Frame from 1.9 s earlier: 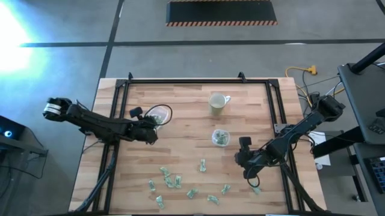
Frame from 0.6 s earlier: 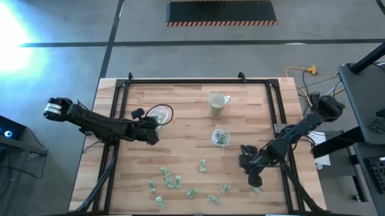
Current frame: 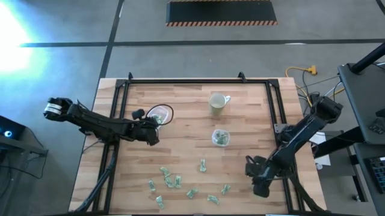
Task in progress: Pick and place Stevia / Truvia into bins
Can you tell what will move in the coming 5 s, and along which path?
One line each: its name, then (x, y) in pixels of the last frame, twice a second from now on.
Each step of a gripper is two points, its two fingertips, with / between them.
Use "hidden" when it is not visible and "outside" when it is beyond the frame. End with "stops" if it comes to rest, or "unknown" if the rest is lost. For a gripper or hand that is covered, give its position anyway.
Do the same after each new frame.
robot's right gripper: (253, 184)/(253, 182) (252, 190)/(252, 187) (254, 188)/(254, 186) (254, 187)/(255, 184) (253, 188)/(255, 181) (253, 190)/(255, 184) (255, 187)/(255, 185) (246, 181)/(246, 181) (223, 157)/(223, 157) (215, 135)/(215, 135) (216, 136)/(216, 136)

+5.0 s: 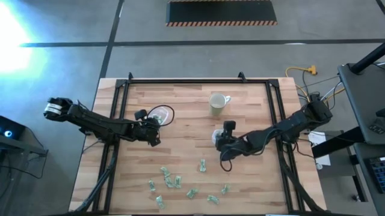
green sweetener packet: (165, 172) (165, 172) (165, 172) (165, 172) (165, 172) (165, 172) (165, 172) (165, 171) (164, 171) (161, 156) (157, 137)
robot's left gripper: (158, 122)/(160, 126) (158, 122)/(160, 126) (158, 122)/(160, 126) (161, 135)/(162, 139) (164, 154)/(163, 158) (167, 161)/(166, 166) (166, 167)/(165, 172) (166, 168)/(165, 172) (165, 169)/(165, 170) (166, 152)/(166, 153) (158, 124)/(158, 125)
robot's right gripper: (216, 136)/(216, 136) (217, 136)/(217, 136) (217, 138)/(217, 134) (218, 148)/(218, 144) (222, 156)/(222, 153) (224, 160)/(223, 157) stops

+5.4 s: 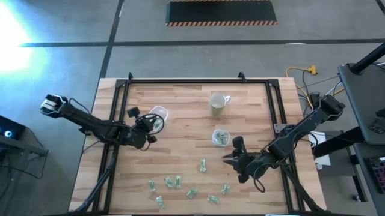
robot's left gripper: (155, 116)/(156, 117) (155, 115)/(155, 116) (155, 117)/(156, 118) (154, 115)/(157, 119) (159, 118)/(162, 123) stops
robot's right gripper: (224, 160)/(223, 158) (224, 160)/(223, 158) (224, 160)/(223, 157) (224, 160)/(223, 157) (219, 171)/(218, 169) (207, 169)/(205, 165) (204, 167)/(201, 160) (205, 169)/(202, 162) (205, 169)/(203, 162) (206, 167)/(205, 163) (205, 165)/(205, 165)

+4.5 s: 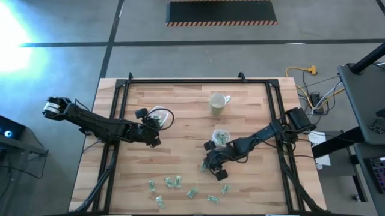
green sweetener packet: (203, 166) (203, 166) (203, 164) (212, 148) (220, 137) stops
robot's left gripper: (160, 120)/(162, 125) (160, 120)/(162, 125) (160, 120)/(162, 125) (160, 120)/(162, 125) (160, 119)/(162, 125) (160, 119)/(162, 125) (166, 129)/(167, 135) (171, 143)/(171, 149) (173, 168)/(172, 175) (173, 186)/(171, 193) (173, 184)/(171, 190)
robot's right gripper: (206, 166)/(205, 164) (205, 165)/(205, 165) (204, 164)/(204, 164) (213, 148)/(213, 148) (223, 139)/(223, 139) (223, 139)/(223, 137) (222, 147)/(223, 142) (226, 158)/(226, 154) stops

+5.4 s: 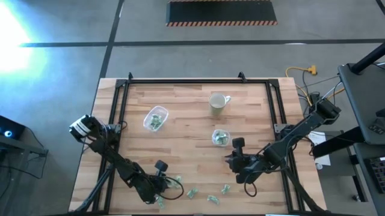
green sweetener packet: (170, 182) (170, 182) (167, 162) (161, 145) (156, 128) (155, 121) stops
robot's left gripper: (171, 183)/(169, 187) (170, 183)/(170, 183) (169, 165)/(169, 166) (163, 144)/(163, 145) (153, 125)/(153, 125) (151, 119)/(151, 119) (154, 118)/(155, 120) (155, 118)/(157, 122) stops
robot's right gripper: (226, 159)/(225, 157) (226, 159)/(225, 157) (226, 159)/(226, 157) (226, 159)/(225, 157) (226, 159)/(226, 157) (226, 159)/(226, 157) (226, 159)/(226, 157) (227, 163)/(227, 161) (232, 195)/(231, 193) (226, 193)/(225, 191) (224, 193)/(222, 188)

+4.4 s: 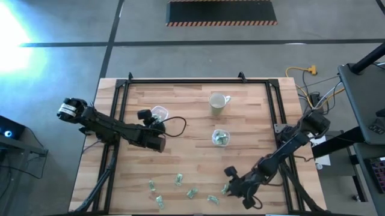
green sweetener packet: (226, 189) (226, 189) (226, 190) (226, 190) (226, 190) hidden hidden hidden hidden hidden (221, 139)
robot's right gripper: (227, 195)/(226, 193) (224, 192)/(223, 189) (225, 195)/(222, 189) (224, 194)/(222, 190) (224, 191)/(224, 191) (219, 187)/(219, 187) (217, 152)/(217, 152) (218, 139)/(218, 139) (219, 140)/(219, 140) (218, 141)/(218, 139) (216, 145)/(217, 140)

